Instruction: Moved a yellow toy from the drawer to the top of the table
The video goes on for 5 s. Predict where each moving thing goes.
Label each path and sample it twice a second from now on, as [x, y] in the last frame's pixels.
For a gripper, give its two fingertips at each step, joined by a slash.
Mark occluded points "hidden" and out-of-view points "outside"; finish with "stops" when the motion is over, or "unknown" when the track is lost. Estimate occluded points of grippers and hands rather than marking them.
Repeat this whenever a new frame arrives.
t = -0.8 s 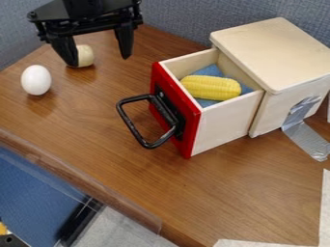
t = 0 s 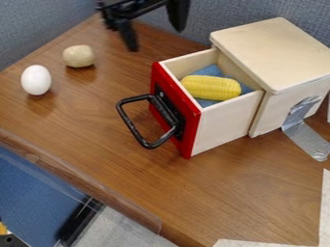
yellow toy corn: [210, 88] [210, 88] [210, 88] [210, 88] [210, 88] [210, 88] [209, 92] [207, 94] [205, 92] [203, 92] [201, 95]
wooden drawer with red front: [204, 102] [204, 102] [204, 102] [204, 102] [204, 102] [204, 102] [204, 102] [203, 103] [199, 105] [197, 106] [196, 107]
black robot gripper: [134, 51]/[180, 31] [163, 57]/[190, 31] [172, 79]/[193, 52] [194, 81]/[212, 55] [204, 87]/[219, 62] [196, 96]/[212, 71] [197, 98]/[210, 78] [193, 94]/[204, 78] [190, 102]/[203, 81] [189, 105]/[202, 85] [189, 108]/[199, 90]

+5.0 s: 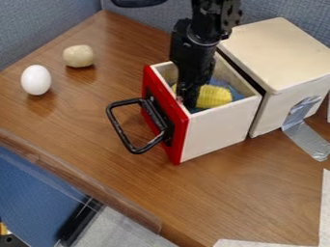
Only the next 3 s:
yellow toy corn: [201, 95] [205, 53] [172, 53] [139, 54] [140, 60] [149, 67] [150, 67]
black robot gripper: [189, 108]/[199, 90] [188, 65]/[199, 48] [156, 63]/[169, 48] [124, 60]/[140, 48] [125, 68]/[142, 54] [132, 74]/[153, 60] [133, 72]/[161, 59]

